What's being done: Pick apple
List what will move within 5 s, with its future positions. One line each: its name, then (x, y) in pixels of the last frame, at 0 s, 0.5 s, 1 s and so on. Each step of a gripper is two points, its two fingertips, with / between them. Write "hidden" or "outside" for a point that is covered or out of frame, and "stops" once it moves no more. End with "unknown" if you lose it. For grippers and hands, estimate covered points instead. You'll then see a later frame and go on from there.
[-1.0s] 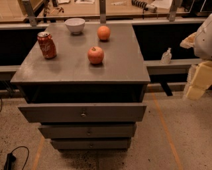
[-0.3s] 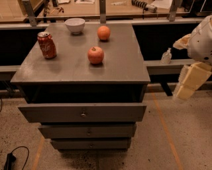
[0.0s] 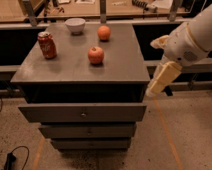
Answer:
robot gripper: (149, 95)/(152, 44) (120, 85)/(128, 40) (119, 83)/(128, 38) (105, 80)/(114, 41) (99, 72)/(110, 39) (96, 65)/(110, 36) (94, 65)/(109, 41) (93, 66)/(106, 48) (94, 65)/(101, 53) stops

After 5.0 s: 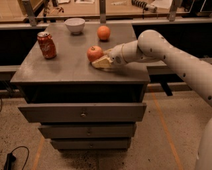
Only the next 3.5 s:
red apple: (95, 54) (95, 55) (95, 55) (95, 55) (94, 56) (90, 54) (87, 49) (85, 45)
robot gripper: (93, 65)/(100, 54) (92, 70)/(106, 51) (90, 70)/(106, 47) (88, 66)/(101, 45) (86, 60)/(92, 48) (83, 57)/(89, 46) (79, 53)/(85, 40) (77, 49)/(83, 36)

